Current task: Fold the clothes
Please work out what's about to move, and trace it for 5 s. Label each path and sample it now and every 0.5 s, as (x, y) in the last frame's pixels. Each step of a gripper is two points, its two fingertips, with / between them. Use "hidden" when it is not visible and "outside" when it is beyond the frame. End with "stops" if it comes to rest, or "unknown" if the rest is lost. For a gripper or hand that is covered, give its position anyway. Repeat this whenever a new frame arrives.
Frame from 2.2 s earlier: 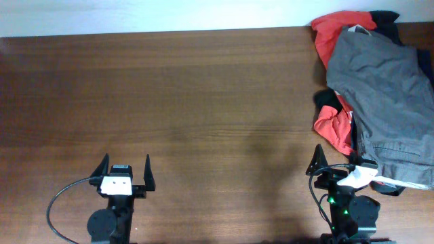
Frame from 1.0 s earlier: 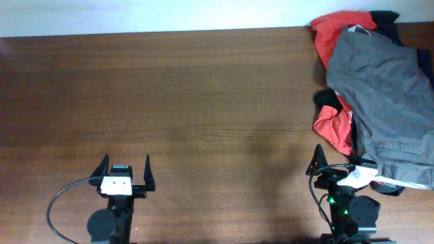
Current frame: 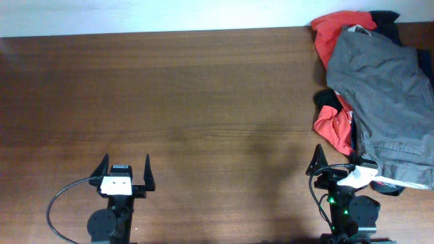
grey shorts: (389, 105) (389, 105) (389, 105) (389, 105) (389, 105) (389, 105) (388, 104) (387, 103) (366, 71) (286, 85) (222, 97)
robot's left gripper: (109, 155)/(147, 156) (109, 155)/(147, 156) (119, 147)/(157, 155) (113, 103)/(152, 112) (135, 81)/(167, 87) (144, 86)/(174, 91) (144, 85)/(174, 91) (144, 83)/(173, 88) (99, 69)/(135, 70) (50, 74)/(93, 71) (53, 75)/(95, 71)
robot's right gripper: (319, 146)/(352, 152) (319, 146)/(352, 152) (322, 137)/(357, 140) (330, 92)/(369, 98) (350, 54)/(387, 64) (430, 97)/outside (423, 120)/(431, 130) (422, 94)/(422, 94) (293, 35)/(293, 35) (186, 63)/(186, 63) (175, 86)/(204, 78)

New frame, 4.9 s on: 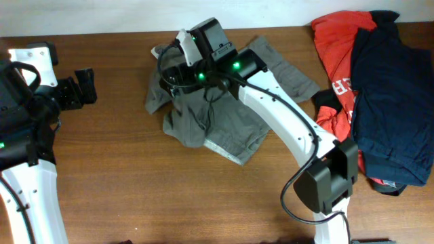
grey shorts: (222, 97) (222, 97) (222, 97) (222, 97) (222, 96) (221, 96) (220, 95) (220, 94) (198, 87) (177, 81) (175, 100)
robot's left gripper: (52, 75)/(94, 71) (120, 93)/(150, 98) (175, 140)/(198, 149) (186, 144)/(209, 150) (185, 131)/(188, 132) (162, 122)/(162, 122) (152, 114)/(152, 114) (151, 114)/(151, 114) (144, 108)/(144, 108) (101, 74)/(101, 74) (83, 80)/(83, 80)
robot's right gripper: (164, 85)/(191, 75) (248, 87)/(280, 89) (258, 83)/(289, 85) (257, 81)/(289, 83) (261, 87)/(290, 88) (248, 127)/(272, 127) (240, 162)/(260, 163) (241, 160)/(250, 160) (264, 135)/(264, 135) (302, 67)/(302, 67) (326, 61)/(327, 61)

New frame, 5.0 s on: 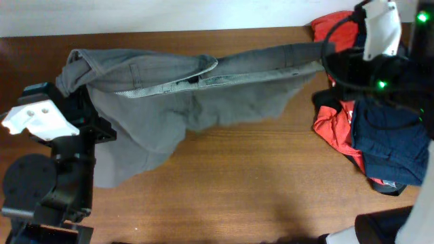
grey shorts: (175, 100) (214, 101) (190, 144) (205, 144) (214, 138) (213, 126) (209, 122) stops
robot's left gripper: (83, 80)/(83, 80) (96, 85)/(97, 85) (79, 140)/(80, 140) (112, 117)/(113, 117) (146, 80)/(146, 80) (144, 54)/(172, 45) (142, 77)/(173, 76) (135, 100)/(170, 101) (139, 150)/(170, 149) (137, 162)/(151, 160) (122, 171)/(133, 167)
robot's right gripper: (326, 61)/(327, 61) (354, 73)/(354, 73) (380, 134)/(381, 134) (333, 111)/(333, 111) (290, 75)/(290, 75) (263, 48)/(290, 47) (264, 77)/(291, 78) (275, 80)/(307, 81) (274, 78)/(306, 77) (274, 76)/(306, 76) (273, 80)/(305, 80)

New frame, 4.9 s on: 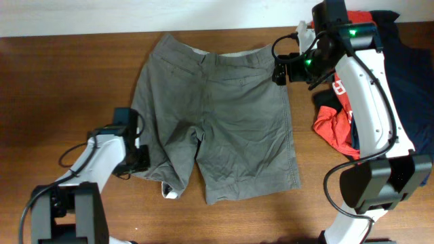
grey shorts: (209, 122) (209, 122) (207, 122) (207, 122) (207, 122) (207, 122) (201, 125) (192, 129) (192, 129) (192, 129) (201, 126)
robot's left gripper: (129, 169)/(141, 166) (106, 167)/(116, 162) (98, 162)/(104, 157) (93, 167)/(95, 165) (108, 138)/(119, 134) (109, 147)/(129, 143) (111, 158)/(111, 158) (90, 163)/(104, 150) (86, 146)/(104, 133) (103, 112)/(128, 105) (115, 88)/(144, 89)
robot's right gripper: (274, 79)/(306, 78) (258, 94)/(286, 91) (212, 140)/(235, 127) (212, 138)/(235, 126) (242, 109)/(266, 104) (242, 109)/(267, 103) (242, 108)/(266, 102) (242, 104)/(266, 98) (260, 113)/(261, 113) (261, 128)/(261, 128) (260, 129)/(260, 129)

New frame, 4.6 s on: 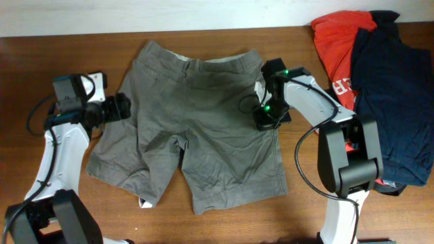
grey shorts: (192, 129) (203, 125) (214, 121) (222, 117) (222, 117) (222, 117) (222, 117) (207, 123) (189, 126) stops
robot's left gripper: (104, 104)/(130, 100) (114, 88)/(144, 89) (114, 81)/(144, 82) (131, 73)/(158, 76) (140, 53)/(161, 56) (151, 61)/(163, 63) (152, 69)/(152, 69) (117, 96)/(123, 94) (96, 112)/(104, 103) (102, 73)/(118, 67) (96, 69)/(114, 66)
robot's right gripper: (260, 130)/(260, 130) (260, 127)/(260, 127) (283, 94)/(283, 95) (277, 67)/(300, 67) (262, 66)/(285, 62) (260, 66)/(280, 63) (259, 66)/(280, 63) (259, 66)/(280, 63) (260, 71)/(282, 69) (272, 116)/(273, 116) (268, 124)/(268, 124)

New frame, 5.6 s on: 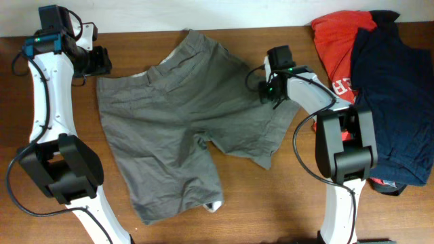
grey shorts: (190, 123) (210, 114) (219, 110) (219, 110) (218, 110) (212, 111) (188, 111) stops
robot's left gripper: (94, 67)/(112, 65) (94, 63)/(114, 61) (129, 45)/(148, 55) (141, 77)/(157, 88) (139, 87)/(150, 95) (133, 98)/(133, 98) (107, 108)/(112, 103) (106, 98)/(118, 81) (70, 67)/(92, 55) (52, 59)/(79, 48) (57, 58)/(85, 48)
robot's right gripper: (270, 95)/(270, 95) (298, 73)/(298, 73) (284, 50)/(315, 47) (266, 51)/(298, 45) (264, 53)/(295, 47) (259, 55)/(290, 50) (259, 59)/(290, 55) (251, 58)/(283, 53) (239, 108)/(273, 99) (240, 152)/(263, 147) (243, 150)/(246, 149)

